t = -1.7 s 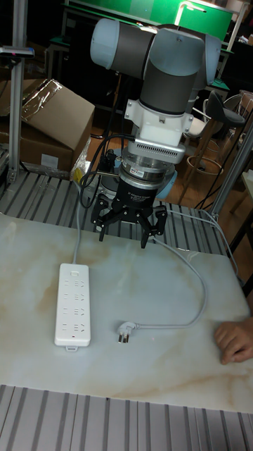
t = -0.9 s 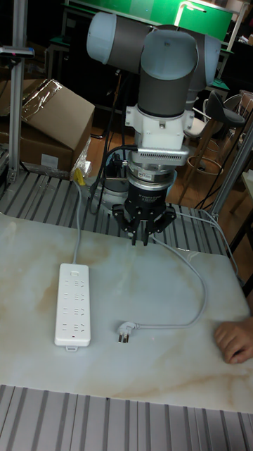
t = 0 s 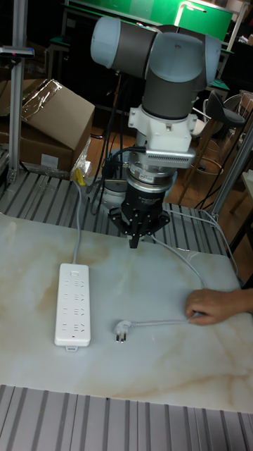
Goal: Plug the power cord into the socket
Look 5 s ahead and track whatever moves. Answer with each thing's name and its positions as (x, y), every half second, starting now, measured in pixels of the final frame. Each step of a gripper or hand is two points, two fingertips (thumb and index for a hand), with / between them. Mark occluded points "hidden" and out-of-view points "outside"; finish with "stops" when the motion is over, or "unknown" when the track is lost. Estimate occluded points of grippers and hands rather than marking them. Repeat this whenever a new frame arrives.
grey power cord plug: (124, 329) (117, 287) (114, 271) stops
black two-finger gripper: (132, 248)/(135, 248) (139, 251)/(142, 251) (143, 258)/(147, 258) (153, 264)/(157, 264) (168, 268)/(171, 268) (166, 269)/(171, 269) (158, 271)/(170, 270) (152, 285)/(166, 282) (148, 307)/(160, 302) (148, 311)/(158, 303) (149, 308)/(157, 300)
human hand: (190, 321)/(189, 317) (180, 294)/(178, 290) (176, 282)/(174, 279) (176, 283)/(173, 279) (176, 285)/(170, 281) (176, 285)/(172, 282) (176, 286)/(173, 282) (176, 286)/(173, 282) (176, 287)/(172, 283) (175, 287)/(171, 282) (175, 287)/(170, 282)

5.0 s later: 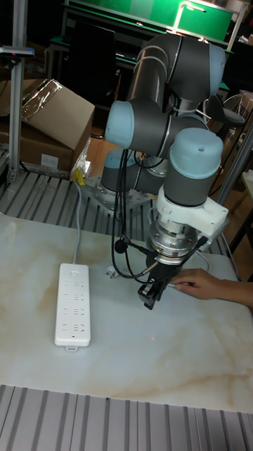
grey power cord plug: (114, 271) (114, 271) (116, 293) (119, 325) (119, 325) (119, 325) (120, 304) (121, 279) (118, 273) (113, 271) (115, 272)
black two-finger gripper: (149, 308)/(157, 300) (150, 301)/(155, 292) (148, 291)/(152, 281) (141, 281)/(145, 271) (136, 279)/(140, 270) (133, 279)/(140, 270) (135, 297)/(142, 286) (137, 314)/(143, 303) (136, 317)/(142, 305) (134, 316)/(140, 304) (131, 304)/(137, 292)
human hand: (175, 287)/(170, 282) (174, 288)/(169, 283) (179, 304)/(172, 300) (185, 327)/(176, 324) (185, 326)/(176, 323) (185, 326)/(176, 323) (179, 306)/(172, 303) (173, 282)/(167, 278) (170, 278)/(166, 274) (168, 279)/(165, 275) (167, 280)/(166, 276)

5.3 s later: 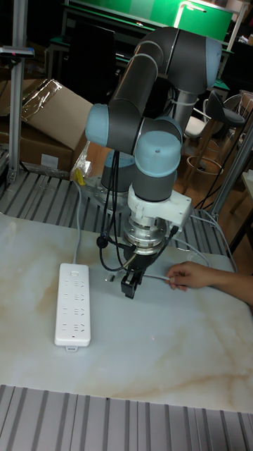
grey power cord plug: (115, 273) (116, 280) (116, 288) (117, 288) (117, 288) (117, 288) (117, 288) (117, 289) (117, 289) (117, 288) (118, 285)
black two-finger gripper: (129, 297)/(135, 285) (126, 293)/(132, 282) (123, 288)/(129, 278) (121, 289)/(127, 279) (120, 291)/(125, 280) (119, 292)/(124, 282) (119, 293)/(122, 284) (118, 293)/(121, 286) (118, 294)/(121, 286) (118, 292)/(121, 285) (119, 288)/(122, 282)
human hand: (166, 281)/(167, 276) (171, 288)/(170, 285) (175, 296)/(172, 293) (176, 295)/(174, 292) (177, 295)/(175, 291) (177, 295)/(175, 291) (177, 296)/(175, 291) (178, 297)/(175, 292) (178, 298)/(175, 293) (177, 298)/(175, 292) (177, 297)/(174, 290)

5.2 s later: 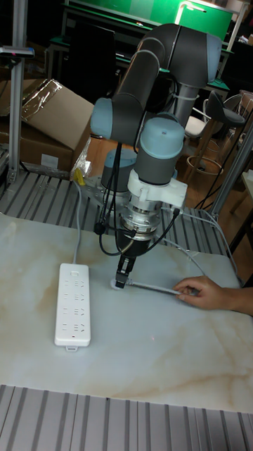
grey power cord plug: (119, 284) (114, 281) (108, 278) (106, 280) (106, 284) (106, 289) (105, 290) (104, 288) (102, 287) stops
white power strip: (73, 305) (73, 305) (73, 305) (76, 305) (82, 306) (87, 306) stops
black two-finger gripper: (120, 287)/(122, 280) (115, 285)/(117, 278) (110, 282)/(111, 275) (108, 284)/(109, 276) (109, 288)/(109, 281) (109, 292)/(109, 285) (108, 293)/(108, 286) (107, 292)/(106, 284) (105, 290)/(104, 283) stops
human hand: (177, 296)/(173, 289) (146, 294)/(134, 281) (108, 291)/(86, 270) (95, 289)/(68, 268) (101, 286)/(71, 272) (107, 284)/(74, 275) (109, 282)/(76, 274) (109, 280)/(78, 269) (109, 278)/(81, 264) stops

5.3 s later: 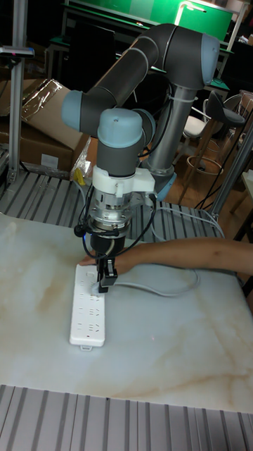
grey power cord plug: (100, 288) (100, 288) (100, 288) (100, 289) (97, 283) (94, 277) (92, 272) (89, 265) (87, 263) stops
black two-finger gripper: (103, 292)/(102, 284) (103, 292)/(102, 284) (103, 292)/(102, 285) (104, 292)/(102, 285) (100, 287)/(99, 279) (97, 281)/(96, 274) (94, 276)/(94, 269) (90, 269)/(92, 262) (88, 267)/(90, 260) stops
human hand: (108, 277)/(79, 264) (107, 277)/(79, 264) (107, 276)/(78, 264) (107, 276)/(78, 264) (108, 273)/(85, 260) (109, 269)/(93, 255) (110, 267)/(98, 252) (198, 262)/(193, 263) (214, 291)/(210, 292) (225, 310)/(221, 310) (225, 312)/(221, 312)

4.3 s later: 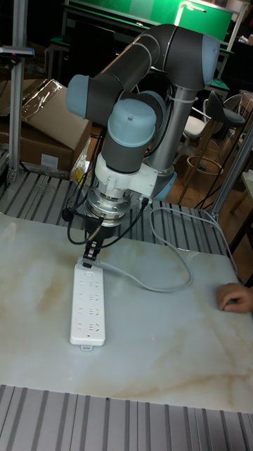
grey power cord plug: (86, 262) (87, 262) (88, 263) (93, 271) (97, 278) (99, 281) (100, 284) (101, 285) stops
black two-finger gripper: (87, 266)/(90, 259) (88, 267)/(91, 260) (89, 267)/(92, 260) (94, 275)/(96, 268) (99, 282)/(100, 275) (101, 285)/(102, 277) (102, 288)/(103, 280) (103, 290)/(103, 282) stops
human hand: (225, 309)/(221, 309) (225, 311)/(221, 311) (225, 313)/(221, 313) (225, 313)/(221, 313) (226, 313)/(221, 313) (226, 313)/(222, 313) (226, 313)/(222, 313) (221, 304)/(215, 304) (211, 287)/(205, 288) (191, 276)/(184, 277) (170, 270)/(162, 269)

